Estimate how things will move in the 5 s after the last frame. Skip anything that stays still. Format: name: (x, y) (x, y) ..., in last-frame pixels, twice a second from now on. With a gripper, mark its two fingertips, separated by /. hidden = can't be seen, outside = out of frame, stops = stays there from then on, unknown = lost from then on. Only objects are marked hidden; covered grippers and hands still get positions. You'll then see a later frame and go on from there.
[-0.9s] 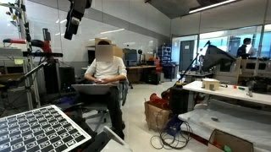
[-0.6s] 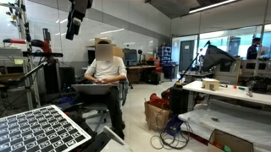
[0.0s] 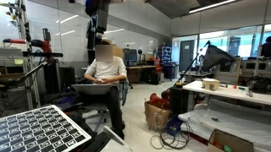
gripper: (97, 46)/(90, 49) (123, 45)/(112, 49) (138, 47)/(126, 51) (144, 60)/(131, 62) (149, 70)/(136, 72) (145, 80)/(132, 81) (138, 88)/(133, 88) (137, 81)/(136, 81) (136, 62)/(129, 64) (118, 53)/(108, 55) (102, 59)/(93, 58)

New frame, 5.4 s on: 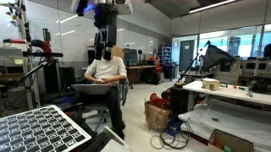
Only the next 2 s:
gripper: (107, 60)/(98, 60) (115, 61)/(107, 62) stops

